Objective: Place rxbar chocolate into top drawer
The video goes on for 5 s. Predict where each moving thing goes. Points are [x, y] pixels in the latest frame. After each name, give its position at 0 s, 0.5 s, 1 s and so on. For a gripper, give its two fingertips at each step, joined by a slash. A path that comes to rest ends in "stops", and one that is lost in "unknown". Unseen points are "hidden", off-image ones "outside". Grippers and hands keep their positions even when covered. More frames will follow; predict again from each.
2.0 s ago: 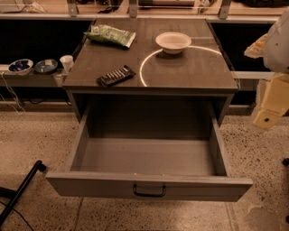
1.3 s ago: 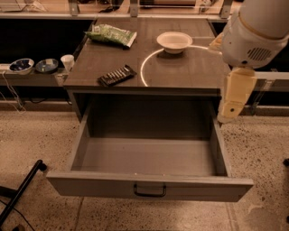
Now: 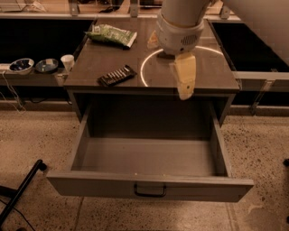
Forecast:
robot gripper: [148, 47]/[184, 98] [141, 42]/[182, 93] [133, 42]/[174, 88] [126, 44]/[167, 85] [115, 48]/[155, 84] [103, 52]/[140, 87] [98, 57]/[134, 90] [99, 64]/[129, 92] [103, 72]/[123, 92] [105, 68]/[125, 88] [107, 64]/[126, 84]

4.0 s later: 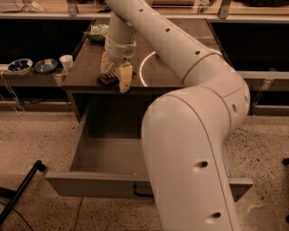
black rxbar chocolate bar: [116, 76] [116, 76] [116, 76] [116, 76] [116, 76] [111, 74] [110, 71] [112, 69] [116, 69] [122, 85] [123, 92]
robot gripper: [103, 72]/[123, 92] [105, 68]/[125, 88] [107, 64]/[126, 84] [109, 63]/[128, 82] [112, 68]/[128, 83] [110, 67]/[121, 78] [110, 64]/[120, 75] [113, 61]/[124, 74] [116, 59]/[129, 74] [122, 75]/[133, 89] [123, 82]/[135, 96]

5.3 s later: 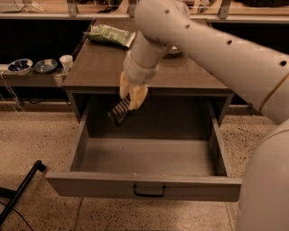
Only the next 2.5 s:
black rxbar chocolate bar: [126, 109] [136, 135] [140, 144] [141, 144] [141, 143] [145, 153]
robot gripper: [123, 97]/[131, 109] [138, 125]/[142, 131] [141, 132]/[146, 139] [140, 129]/[146, 141] [139, 125]/[146, 143] [141, 113]/[156, 152]

